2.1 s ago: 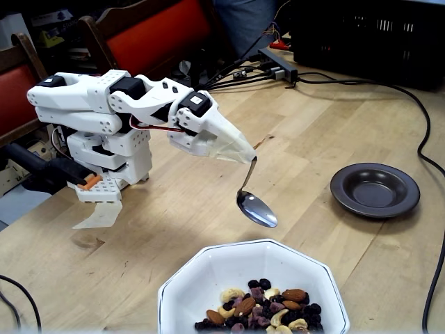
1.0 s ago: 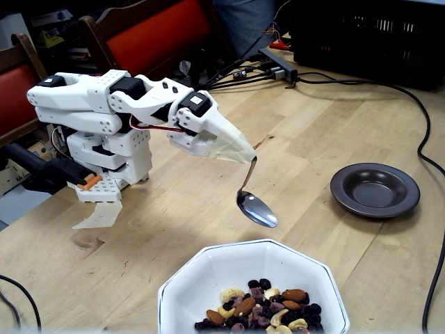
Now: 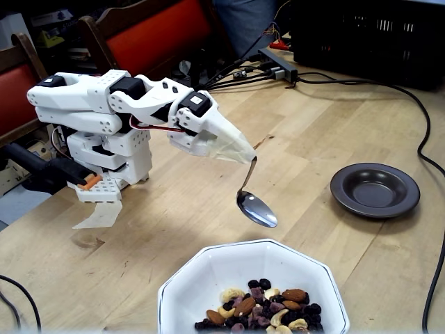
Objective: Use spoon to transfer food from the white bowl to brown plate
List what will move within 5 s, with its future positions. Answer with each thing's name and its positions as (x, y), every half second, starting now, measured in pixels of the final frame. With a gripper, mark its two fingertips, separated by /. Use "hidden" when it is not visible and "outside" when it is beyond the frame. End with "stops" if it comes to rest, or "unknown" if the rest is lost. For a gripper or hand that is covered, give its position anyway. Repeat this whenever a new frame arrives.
bent metal spoon: (254, 200) (254, 200) (254, 200) (254, 200) (254, 200) (257, 190) (266, 160) (278, 122) (299, 113) (313, 111) (312, 122)
white taped gripper: (255, 155)/(251, 161) (255, 155)/(251, 161) (255, 155)/(251, 161) (255, 155)/(251, 161) (255, 155)/(251, 161) (255, 143)/(251, 150) (259, 108)/(255, 116) (268, 65)/(264, 73) (292, 54)/(287, 63) (299, 48)/(295, 58) (292, 64)/(289, 74)

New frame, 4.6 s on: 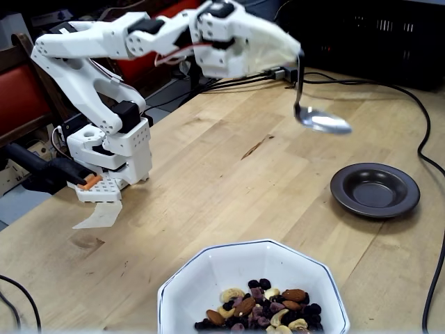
bent metal spoon: (316, 110) (311, 125) (306, 136) (299, 138) (301, 182) (288, 212) (258, 237) (247, 242) (223, 253) (198, 267) (187, 280)
white taped gripper: (300, 47)/(297, 57) (290, 69)/(286, 78) (279, 85)/(276, 94) (276, 85)/(272, 94) (289, 129)/(285, 137) (282, 151)/(276, 160) (255, 170)/(248, 179) (248, 173)/(241, 183) (229, 183)/(221, 192) (208, 197)/(200, 205) (204, 216)/(196, 223)

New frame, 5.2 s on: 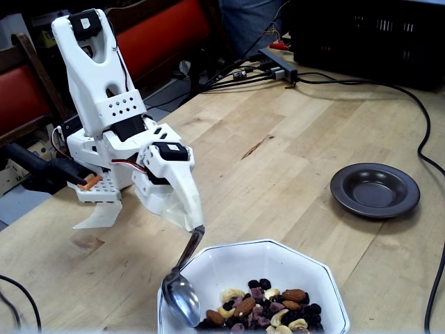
bent metal spoon: (183, 285) (223, 265) (220, 264) (226, 279) (243, 282) (234, 277) (229, 278) (224, 291) (207, 299) (204, 303) (212, 307)
white taped gripper: (202, 224)/(194, 230) (240, 205)/(232, 211) (240, 204)/(232, 210) (243, 221)/(235, 226) (254, 221)/(247, 228) (253, 217)/(245, 223) (251, 218)/(243, 225) (250, 232)/(242, 238) (238, 243)/(230, 249) (236, 247)/(228, 252) (242, 254)/(234, 259)

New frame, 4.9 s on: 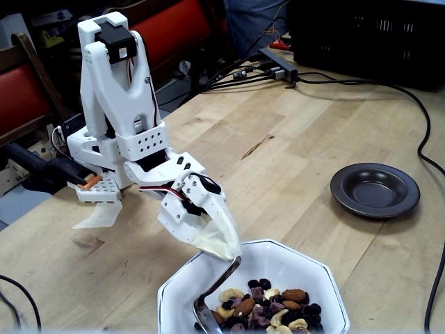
bent metal spoon: (210, 308) (218, 305) (245, 296) (258, 291) (268, 287) (281, 269) (300, 232) (300, 227) (300, 223) (301, 213) (309, 181)
white octagonal bowl: (253, 301) (253, 301) (253, 301) (258, 297) (264, 293) (267, 290) stops
portion of nuts and dried fruit: (257, 313) (257, 313) (269, 301) (279, 294) (288, 288) (298, 272) (311, 243) (310, 239) (310, 236) (311, 226) (319, 193)
white taped gripper: (241, 254)/(232, 260) (248, 253)/(239, 258) (263, 239)/(255, 245) (267, 234)/(260, 240) (269, 231)/(262, 238) (272, 214)/(265, 222) (276, 176)/(272, 186) (279, 171)/(274, 181) (281, 166)/(276, 175) (284, 156)/(280, 165) (292, 126)/(288, 135)

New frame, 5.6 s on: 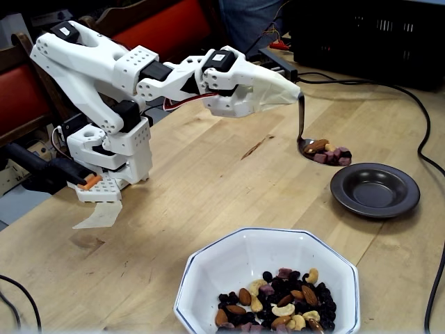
bent metal spoon: (318, 142) (328, 120) (330, 102) (328, 94) (328, 95) (330, 110) (332, 131) (338, 139) (356, 137) (369, 137) (370, 139)
portion of nuts and dried fruit: (328, 153) (337, 129) (339, 109) (337, 101) (337, 102) (338, 117) (340, 138) (346, 147) (365, 145) (377, 145) (379, 147)
white taped gripper: (300, 90)/(298, 99) (309, 72)/(307, 81) (311, 57)/(310, 66) (311, 50)/(309, 59) (311, 51)/(310, 60) (316, 66)/(314, 75) (323, 88)/(321, 96) (328, 94)/(326, 103) (347, 91)/(345, 99) (359, 91)/(357, 98) (359, 91)/(357, 99)

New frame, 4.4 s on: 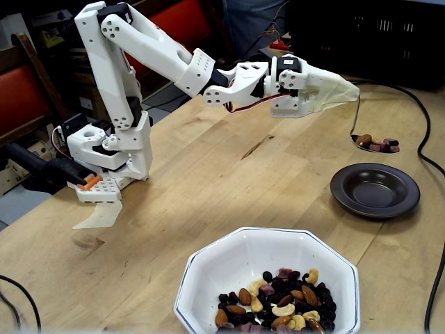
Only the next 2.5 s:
bent metal spoon: (369, 136) (370, 138) (369, 142) (363, 152) (357, 161) (354, 167)
portion of nuts and dried fruit: (377, 144) (379, 146) (379, 151) (375, 165) (371, 179) (369, 187)
white taped gripper: (359, 90)/(357, 98) (359, 91)/(357, 98) (358, 93)/(356, 101) (354, 103)/(351, 110) (349, 113)/(346, 120) (346, 119)/(343, 126)

